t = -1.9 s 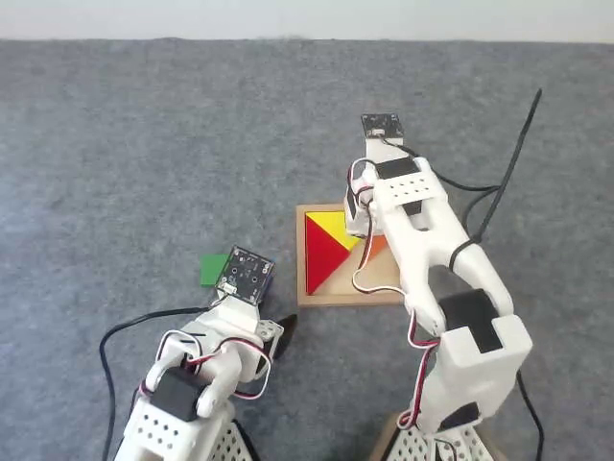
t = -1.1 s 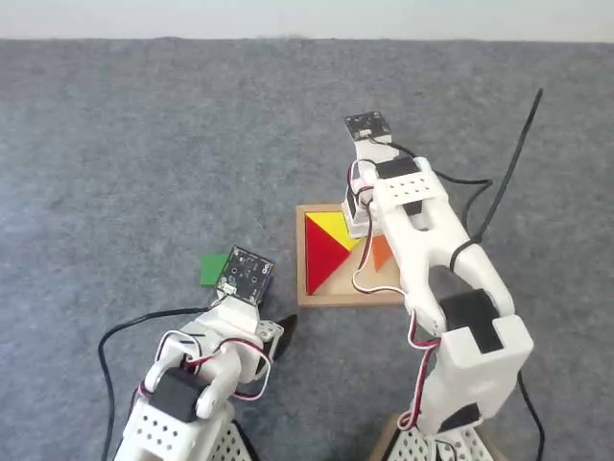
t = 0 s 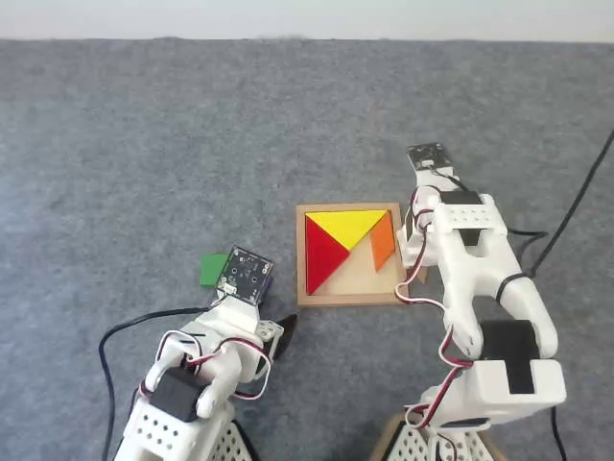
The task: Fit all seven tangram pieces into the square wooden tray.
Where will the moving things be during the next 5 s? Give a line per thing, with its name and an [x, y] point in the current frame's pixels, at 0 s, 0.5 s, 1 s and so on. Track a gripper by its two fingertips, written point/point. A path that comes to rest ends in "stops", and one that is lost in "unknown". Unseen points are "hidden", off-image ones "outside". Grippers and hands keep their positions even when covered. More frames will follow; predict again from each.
small tan triangle piece: [420, 262] [419, 263] [417, 263] hidden hidden hidden hidden hidden [354, 253] stops
right gripper: [414, 266]/[441, 259] [406, 266]/[433, 264] [403, 265]/[426, 265] [382, 263]/[404, 261] [361, 261]/[382, 257] [340, 259]/[361, 253] [342, 258]/[363, 251] [343, 256]/[366, 250] [365, 248]/[390, 241] [413, 255]/[438, 249] [428, 276]/[452, 270]

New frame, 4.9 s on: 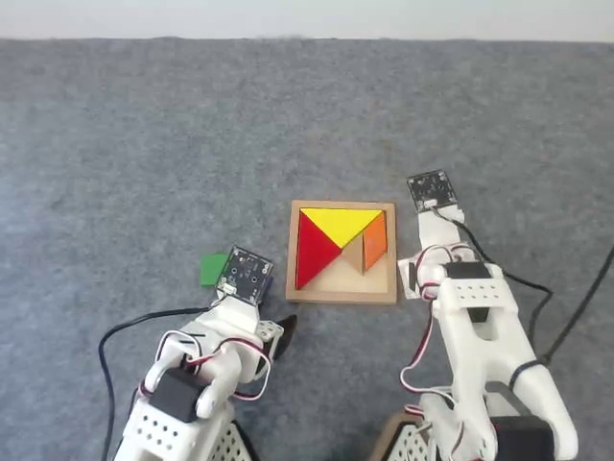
green square piece: [217, 270] [217, 270] [217, 270] [217, 270] [222, 270] [234, 269] [269, 260] [303, 251] [332, 263] [341, 274] [342, 272]
left gripper: [248, 296]/[295, 315] [233, 293]/[256, 326] [178, 252]/[215, 269] [177, 256]/[214, 268] [196, 261]/[232, 272] [218, 261]/[255, 270] [255, 250]/[290, 263] [291, 239]/[325, 256] [323, 251]/[352, 271] [333, 264]/[359, 286] [333, 263]/[362, 286]
right gripper: [427, 277]/[451, 271] [430, 273]/[454, 268] [431, 273]/[455, 268] [428, 262]/[453, 258] [426, 259]/[452, 256] [425, 259]/[451, 256] [426, 259]/[452, 256] [427, 258]/[453, 256] [437, 263]/[463, 261] [442, 266]/[468, 264] [442, 266]/[468, 264]

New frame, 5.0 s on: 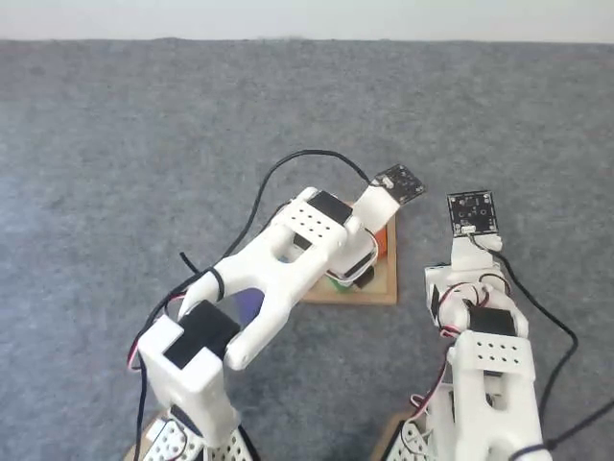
left gripper: [333, 263]/[362, 286] [332, 265]/[379, 305] [326, 248]/[362, 273] [324, 248]/[357, 271] [321, 248]/[353, 269] [320, 248]/[350, 266] [318, 249]/[350, 266] [307, 263]/[337, 282] [300, 271]/[329, 291] [302, 263]/[331, 282] [273, 227]/[318, 240]

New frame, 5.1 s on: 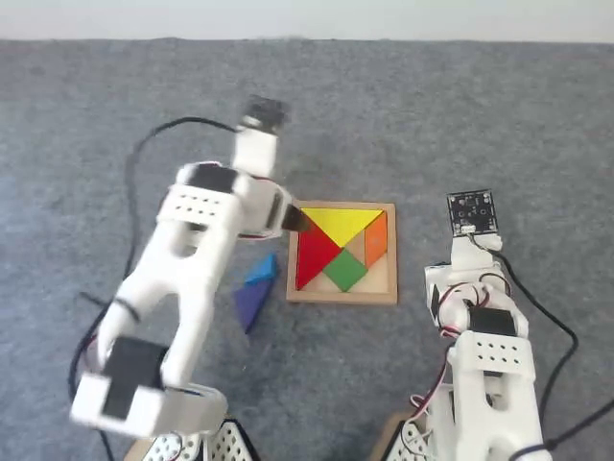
small light blue triangle piece: [263, 271] [263, 271] hidden [261, 272] [259, 272] [255, 258] hidden hidden [313, 283] [316, 283] [321, 283]
left gripper: [257, 216]/[309, 227] [228, 290]/[266, 303] [251, 270]/[287, 284] [250, 264]/[273, 276] [249, 264]/[267, 274] [259, 257]/[273, 270] [319, 280]/[320, 299] [321, 279]/[318, 300] [316, 266]/[313, 288] [309, 260]/[310, 280] [298, 262]/[304, 279]

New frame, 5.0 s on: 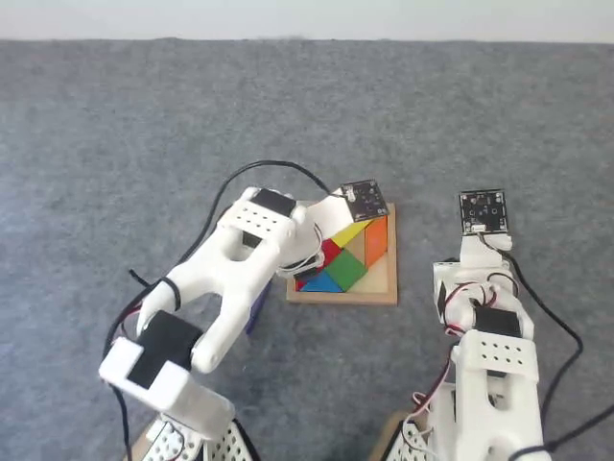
dark purple triangle piece: [251, 302] [251, 302] [251, 302] [251, 302] [251, 302] [243, 292] [238, 285] stops
left gripper: [298, 262]/[304, 279] [268, 267]/[284, 279] [238, 272]/[264, 280] [230, 287]/[262, 298] [234, 296]/[265, 308] [229, 281]/[256, 288] [224, 275]/[251, 285] [224, 281]/[253, 302] [224, 286]/[254, 320] [225, 278]/[259, 303] [225, 282]/[251, 303]

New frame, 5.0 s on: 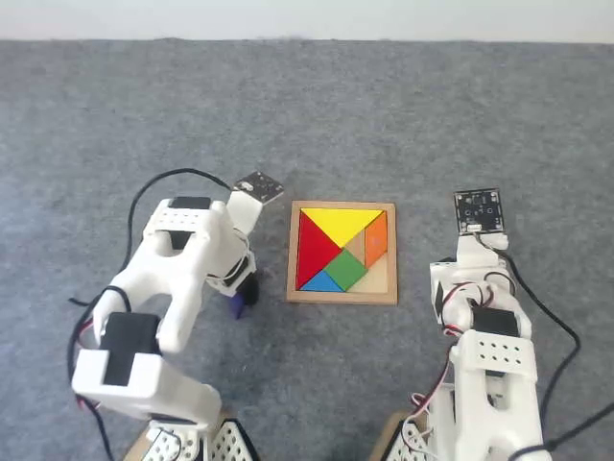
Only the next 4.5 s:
dark purple triangle piece: [238, 289] [232, 286] [225, 283] [241, 283] [250, 294] [248, 296] [249, 288] hidden [79, 357] [79, 357]
left gripper: [225, 282]/[251, 303] [213, 274]/[235, 290] [200, 265]/[219, 277] [214, 264]/[233, 276] [228, 283]/[248, 299] [234, 287]/[256, 306] [240, 280]/[263, 298] [260, 263]/[274, 275] [283, 259]/[291, 269] [207, 243]/[217, 250]

